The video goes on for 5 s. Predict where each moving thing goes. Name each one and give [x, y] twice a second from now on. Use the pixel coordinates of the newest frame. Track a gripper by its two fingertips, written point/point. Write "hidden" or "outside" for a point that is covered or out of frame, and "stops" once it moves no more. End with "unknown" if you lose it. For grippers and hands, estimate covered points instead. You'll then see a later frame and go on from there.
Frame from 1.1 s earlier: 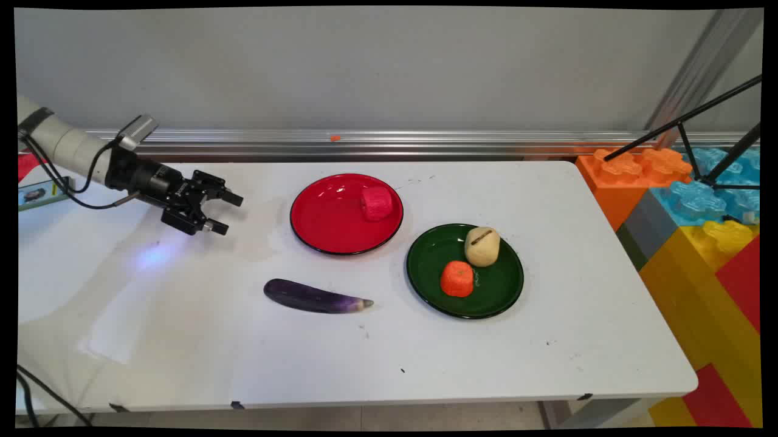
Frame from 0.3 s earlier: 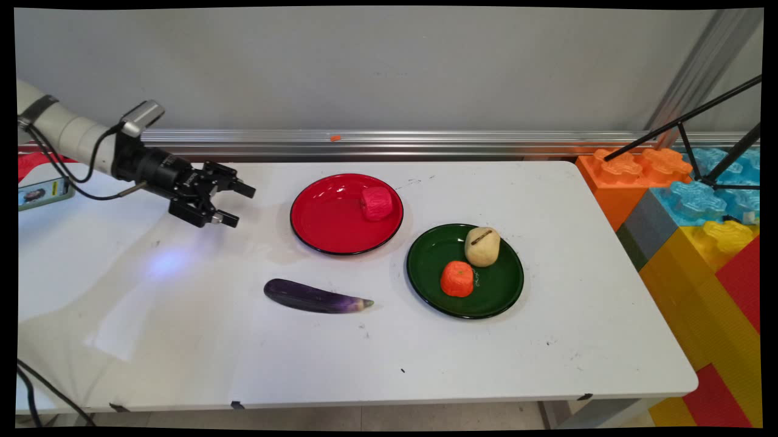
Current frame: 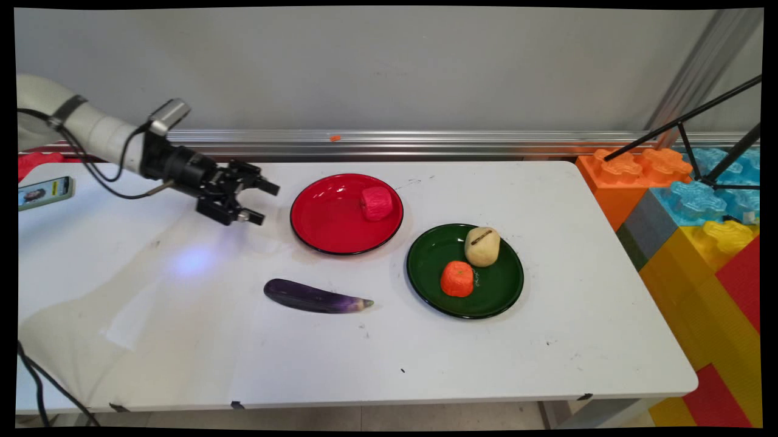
orange chunk: [457, 279] [457, 279] [457, 279] [457, 279] [457, 279] [457, 279] [457, 279] [457, 279] [455, 277] [448, 267] [437, 260]
robot gripper: [278, 191]/[264, 220] [315, 186]/[303, 217] [356, 194]/[346, 225] [384, 216]/[373, 249] [409, 235]/[398, 269] [431, 247]/[421, 281] [449, 251]/[440, 286] [461, 258]/[454, 289] [463, 262]/[461, 284] [455, 252]/[453, 274] [444, 246]/[440, 268]

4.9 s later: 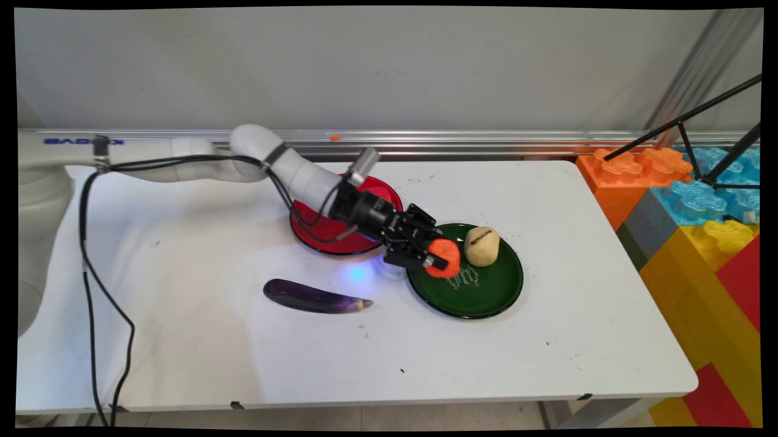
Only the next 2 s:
orange chunk: [442, 259] [402, 273] [361, 287] [329, 311] [310, 334]
robot gripper: [449, 244]/[446, 266] [411, 258]/[402, 281] [374, 271]/[358, 295] [344, 296]/[323, 320] [326, 319]/[301, 344]

